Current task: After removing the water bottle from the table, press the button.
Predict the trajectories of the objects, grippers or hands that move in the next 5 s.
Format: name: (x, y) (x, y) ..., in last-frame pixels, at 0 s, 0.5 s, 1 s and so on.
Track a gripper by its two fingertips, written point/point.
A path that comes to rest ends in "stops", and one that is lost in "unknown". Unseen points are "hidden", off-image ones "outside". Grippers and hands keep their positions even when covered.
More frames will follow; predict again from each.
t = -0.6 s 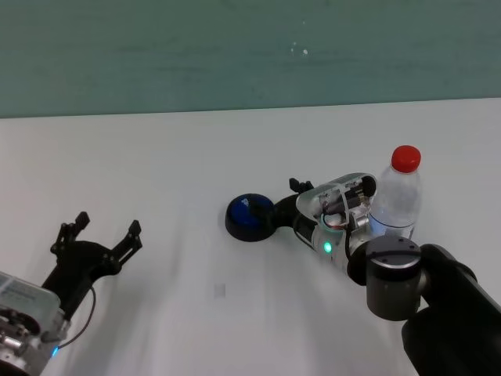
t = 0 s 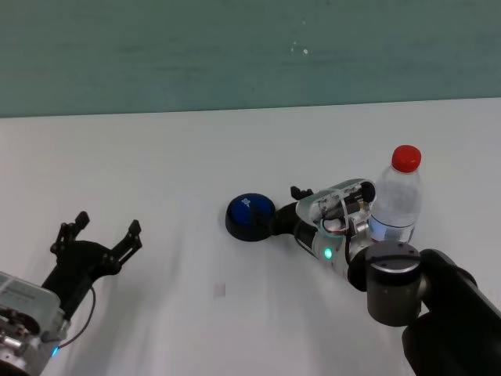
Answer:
right gripper: (253, 208)/(294, 189) (252, 205)/(293, 187) (251, 203)/(292, 185) (248, 198)/(290, 179) (246, 189)/(288, 172) (243, 175)/(287, 158) (239, 174)/(285, 155) (244, 188)/(291, 169) (256, 199)/(304, 180) (270, 208)/(319, 190) (284, 218)/(333, 201)

